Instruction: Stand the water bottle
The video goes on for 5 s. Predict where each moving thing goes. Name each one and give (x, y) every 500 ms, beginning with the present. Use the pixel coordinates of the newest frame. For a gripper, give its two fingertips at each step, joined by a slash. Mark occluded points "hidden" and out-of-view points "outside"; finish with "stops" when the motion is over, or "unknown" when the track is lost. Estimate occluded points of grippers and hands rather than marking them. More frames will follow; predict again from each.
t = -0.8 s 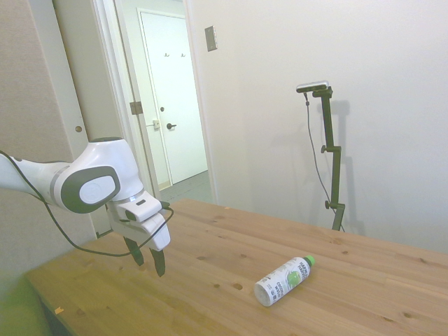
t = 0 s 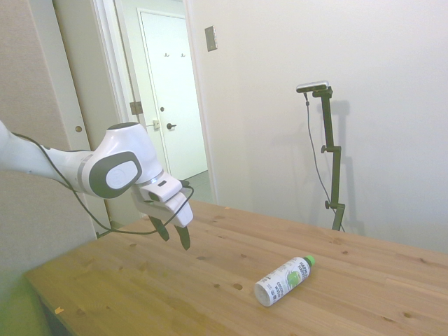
white bottle with green cap: (283, 281) (283, 281) (283, 281) (283, 281) (283, 281) (283, 281) (283, 281) (281, 276) (276, 269) (265, 254) (245, 228)
gripper: (190, 244)/(172, 236) (239, 235)/(220, 226) (284, 236)/(264, 227) (304, 240)/(283, 230) (317, 261)/(295, 249) (319, 267)/(297, 255) (318, 270)/(297, 258) (312, 269)/(299, 260) (307, 264)/(301, 261) (290, 225)/(284, 223) (250, 190)/(245, 188)

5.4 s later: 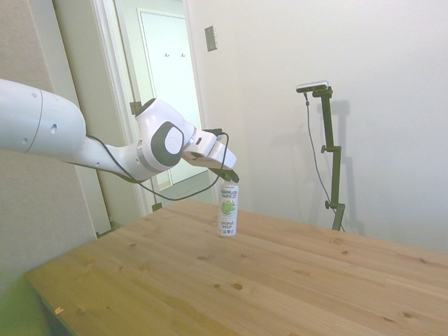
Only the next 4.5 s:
white bottle with green cap: (228, 207) (233, 203) (244, 204) (258, 209) (261, 214) stops
gripper: (235, 179)/(231, 178) (236, 175)/(231, 174) (254, 171)/(248, 170) (261, 185)/(256, 183) (263, 190)/(258, 188) (264, 192)/(259, 190) (262, 192)/(256, 190) (242, 182)/(228, 177) (217, 189)/(202, 183) (190, 237)/(177, 226)

